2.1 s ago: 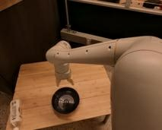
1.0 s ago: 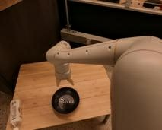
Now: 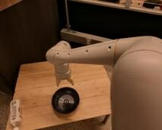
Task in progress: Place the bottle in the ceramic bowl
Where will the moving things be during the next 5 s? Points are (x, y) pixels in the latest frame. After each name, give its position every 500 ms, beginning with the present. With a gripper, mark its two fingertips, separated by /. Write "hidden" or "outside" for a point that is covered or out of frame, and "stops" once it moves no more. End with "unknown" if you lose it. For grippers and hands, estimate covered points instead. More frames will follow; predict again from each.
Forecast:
robot's right gripper: (58, 85)/(73, 83) (53, 85)/(69, 83) (29, 91)/(46, 84) (1, 107)/(22, 94) outside/(6, 106) outside/(4, 108) outside/(8, 103) outside/(13, 100) outside/(18, 103) (4, 115)/(22, 105) (1, 117)/(19, 106)

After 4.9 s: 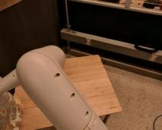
clear plastic bottle with white cap: (16, 115) (16, 115) (16, 115) (16, 114) (21, 104) (26, 94) (38, 86) (47, 83) (52, 85) (56, 87) (60, 88)
robot's right gripper: (2, 116)/(20, 106) (0, 119)/(18, 108) (2, 119)/(20, 109) (10, 115)/(17, 111) (17, 105)/(18, 105) (25, 89)/(27, 89) (38, 82)/(39, 82) (48, 80)/(49, 80) (53, 81)/(54, 81) (59, 82)/(60, 82) (60, 85)/(61, 84)

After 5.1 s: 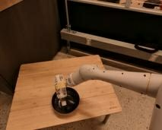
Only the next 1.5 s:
clear plastic bottle with white cap: (61, 89) (60, 91) (59, 94) (59, 96)
robot's right gripper: (61, 85)/(61, 84) (58, 88)/(64, 85) (54, 91)/(65, 84) (54, 92)/(64, 84)

